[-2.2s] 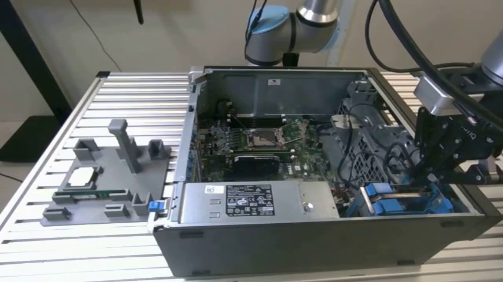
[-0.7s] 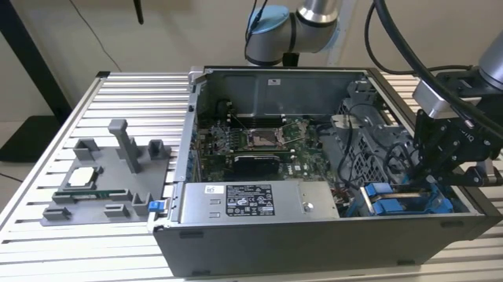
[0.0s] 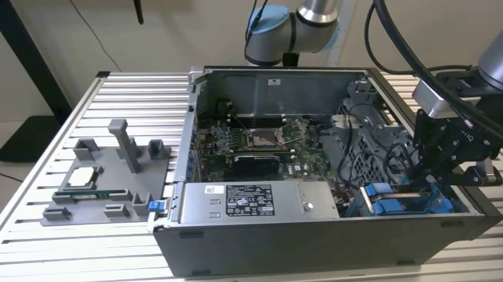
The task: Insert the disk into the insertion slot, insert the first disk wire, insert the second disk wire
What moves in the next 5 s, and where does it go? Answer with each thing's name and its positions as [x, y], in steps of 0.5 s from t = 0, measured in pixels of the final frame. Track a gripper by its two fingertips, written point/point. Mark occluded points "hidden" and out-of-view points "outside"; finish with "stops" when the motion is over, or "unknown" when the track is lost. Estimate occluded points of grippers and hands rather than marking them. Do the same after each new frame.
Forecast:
gripper: [417, 180]/[417, 180] [417, 180]/[417, 180] [416, 180]/[416, 180] [416, 181]/[416, 181] [416, 180]/[416, 180] [416, 180]/[416, 180] [415, 182]/[415, 182] [414, 183]/[414, 183] [406, 155]/[434, 201] [409, 151]/[439, 197] [411, 148]/[441, 195]

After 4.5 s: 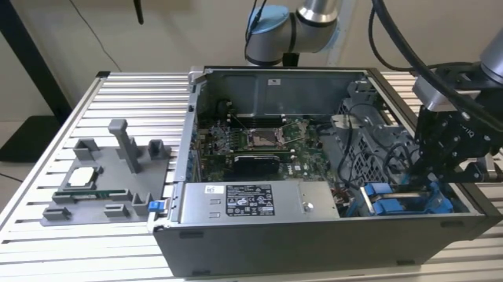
gripper: [409, 151]/[439, 197] [411, 148]/[441, 195] [412, 146]/[442, 193] [413, 144]/[443, 190] [413, 139]/[443, 184] [413, 133]/[443, 177] [415, 130]/[445, 174] [418, 129]/[449, 173] [423, 129]/[454, 172] [427, 129]/[459, 172] [428, 129]/[460, 172]

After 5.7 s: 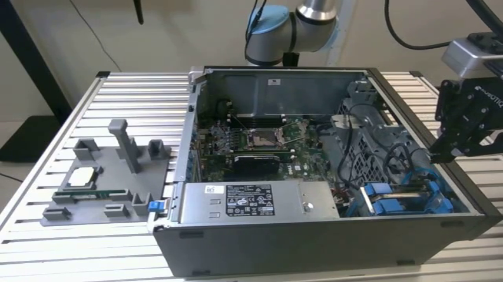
gripper: [428, 129]/[462, 172] [429, 130]/[463, 173] [429, 130]/[463, 174] [429, 130]/[464, 174] [429, 131]/[463, 174] [429, 131]/[462, 175] [428, 132]/[462, 175] [436, 153]/[441, 160] [438, 157]/[438, 157] stops

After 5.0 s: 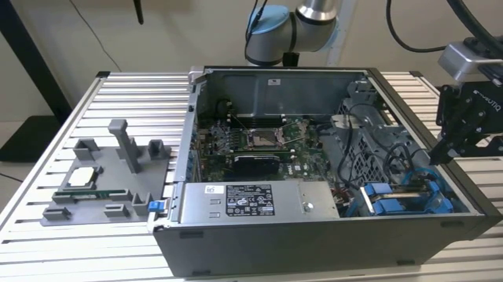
gripper: [438, 157]/[438, 157] [438, 156]/[438, 156] [435, 154]/[435, 154] [433, 151]/[433, 151] [428, 149]/[428, 149] [423, 149]/[423, 149] [416, 150]/[416, 150] [410, 150]/[410, 150] [406, 151]/[406, 151] [405, 153]/[405, 153] [405, 156]/[405, 156]

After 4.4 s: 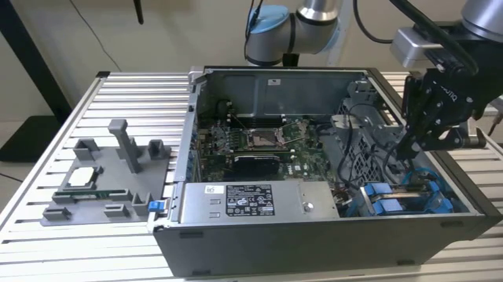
gripper: [405, 153]/[405, 153] [405, 156]/[405, 156] [406, 158]/[406, 158] [406, 161]/[406, 161] [407, 163]/[407, 163] [408, 164]/[408, 164] [408, 165]/[408, 165] [408, 166]/[408, 166] stops

